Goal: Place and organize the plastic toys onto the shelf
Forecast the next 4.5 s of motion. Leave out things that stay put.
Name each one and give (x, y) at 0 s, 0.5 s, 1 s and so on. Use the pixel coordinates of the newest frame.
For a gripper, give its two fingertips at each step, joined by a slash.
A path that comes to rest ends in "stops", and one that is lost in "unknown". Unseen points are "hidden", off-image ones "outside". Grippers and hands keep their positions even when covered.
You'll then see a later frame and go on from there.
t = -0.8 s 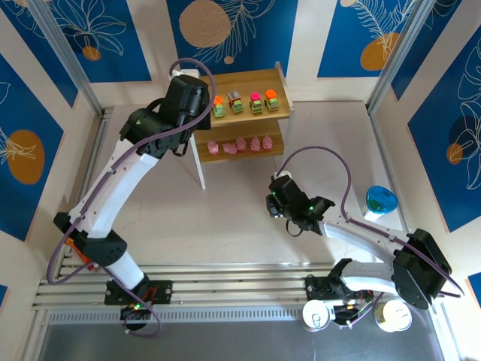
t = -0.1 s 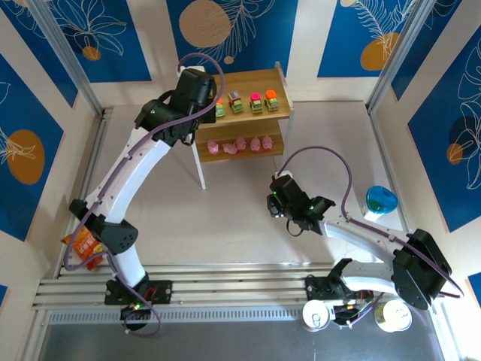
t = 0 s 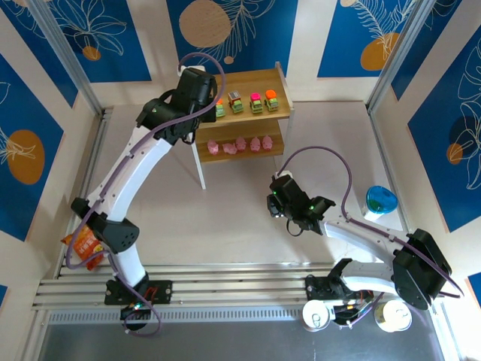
robot's left gripper: (195, 103)/(204, 102) (193, 99)/(207, 98) (175, 97)/(205, 97) (146, 139)/(179, 139) (149, 178)/(177, 179) (139, 179)/(167, 179) (141, 176)/(167, 177) (146, 173)/(170, 175) stops
robot's right gripper: (272, 199)/(278, 198) (273, 199)/(278, 198) (272, 200)/(282, 198) (282, 193)/(299, 193) (308, 174)/(328, 178) (307, 179)/(327, 181) (304, 172)/(323, 171) (303, 170)/(322, 168) (303, 169)/(327, 168) (302, 169)/(326, 168)

